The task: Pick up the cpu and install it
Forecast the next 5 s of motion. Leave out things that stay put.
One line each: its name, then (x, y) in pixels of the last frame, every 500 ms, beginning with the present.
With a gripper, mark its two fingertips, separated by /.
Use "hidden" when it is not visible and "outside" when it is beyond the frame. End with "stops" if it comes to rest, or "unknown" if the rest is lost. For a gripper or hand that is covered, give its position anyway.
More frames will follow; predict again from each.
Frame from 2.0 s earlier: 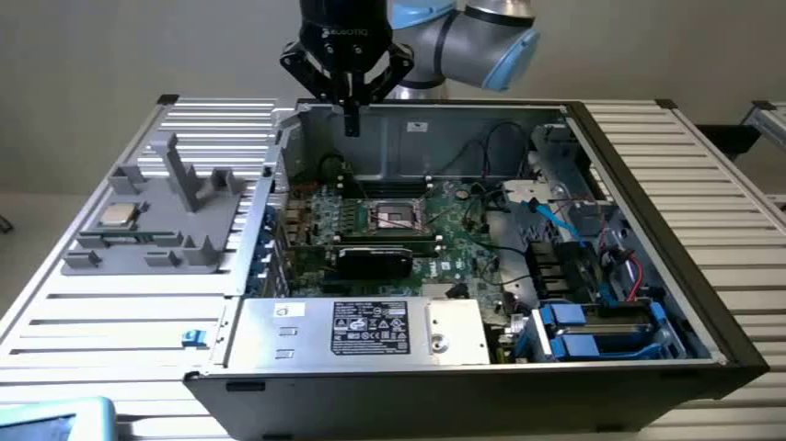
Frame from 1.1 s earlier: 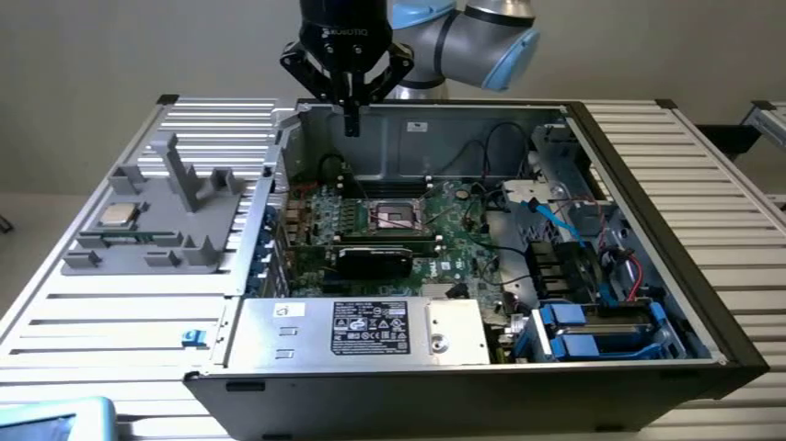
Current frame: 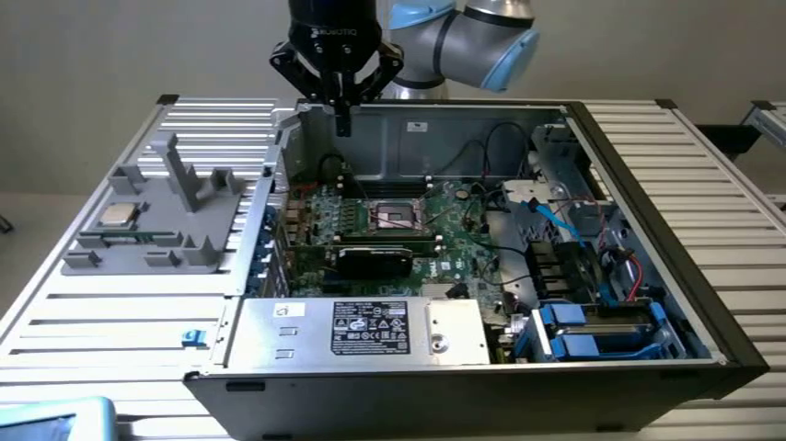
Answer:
gripper: (346, 131)/(344, 131) (335, 131)/(334, 131) (318, 131)/(317, 131) (298, 132)/(297, 131) (277, 132)/(276, 132) (257, 132)/(256, 132) (236, 132)/(235, 132) (218, 131)/(217, 131) (208, 127)/(206, 127) (189, 125)/(188, 125) (170, 125)/(169, 125)

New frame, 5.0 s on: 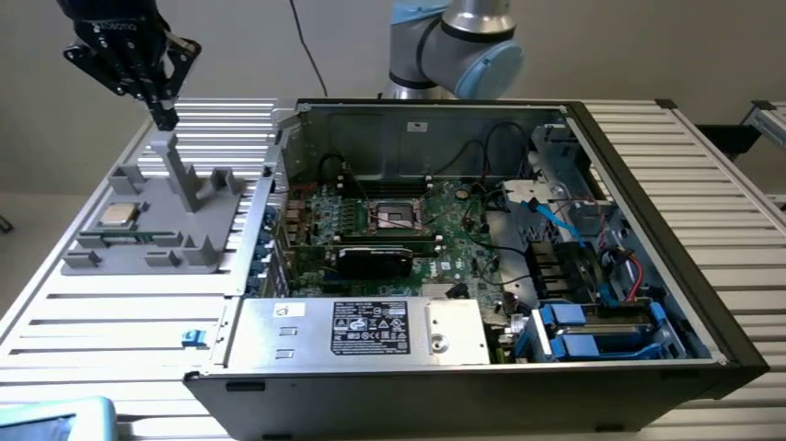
gripper: (170, 125)/(169, 125) (152, 126)/(150, 126) (134, 127)/(133, 127) (118, 127)/(117, 127) (108, 123)/(107, 123) (94, 121)/(92, 121) (79, 119)/(78, 119) (64, 118)/(63, 118) (53, 116)/(52, 116) stops

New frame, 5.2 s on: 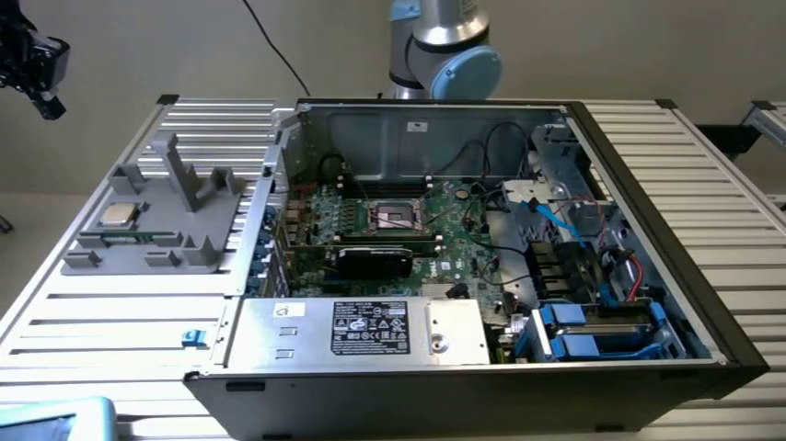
gripper: (56, 115)/(55, 115) (56, 115)/(55, 115) (60, 115)/(52, 115) (66, 115)/(44, 114) (73, 113)/(35, 112) (75, 114)/(29, 114) (78, 119)/(32, 120) (82, 125)/(37, 125) (86, 131)/(42, 131) (88, 138)/(45, 137) (91, 144)/(48, 143)

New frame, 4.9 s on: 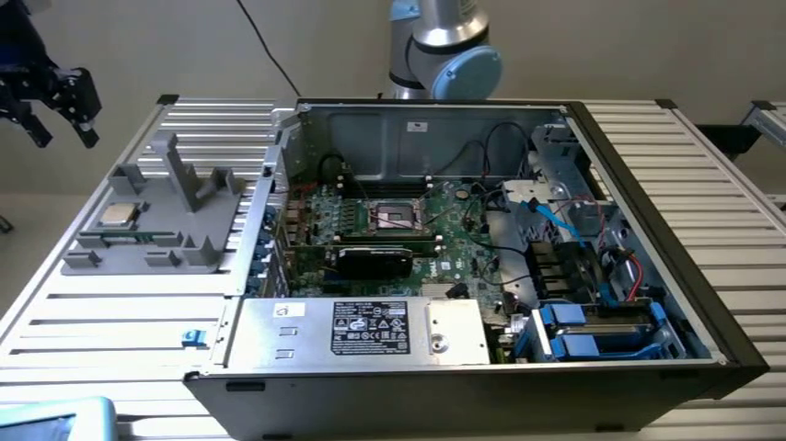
gripper: (91, 143)/(47, 142) (94, 149)/(51, 148) (96, 157)/(53, 156) (99, 162)/(56, 161) (103, 167)/(60, 167) (106, 172)/(64, 172) (109, 177)/(67, 177) (113, 181)/(72, 182) (117, 186)/(76, 187) (120, 191)/(80, 191) (123, 195)/(83, 196)

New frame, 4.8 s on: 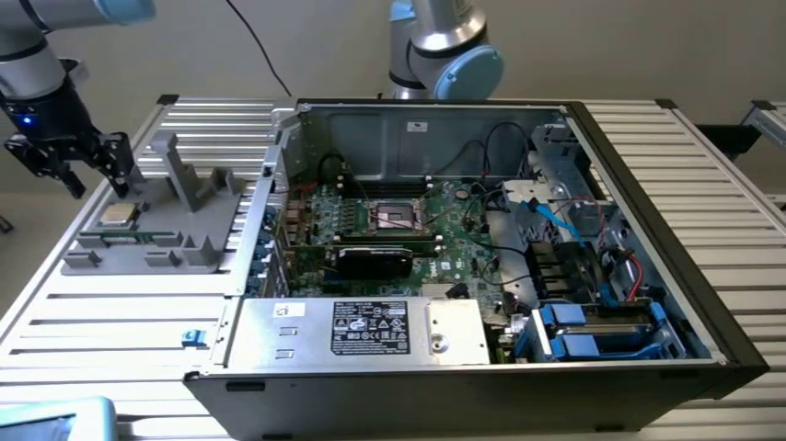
gripper: (122, 194)/(82, 194) (125, 198)/(85, 199) (129, 199)/(84, 199) (129, 200)/(84, 200) (128, 201)/(83, 201) (131, 201)/(86, 202) (132, 202)/(88, 203) (131, 203)/(87, 204) (132, 205)/(88, 206) stops

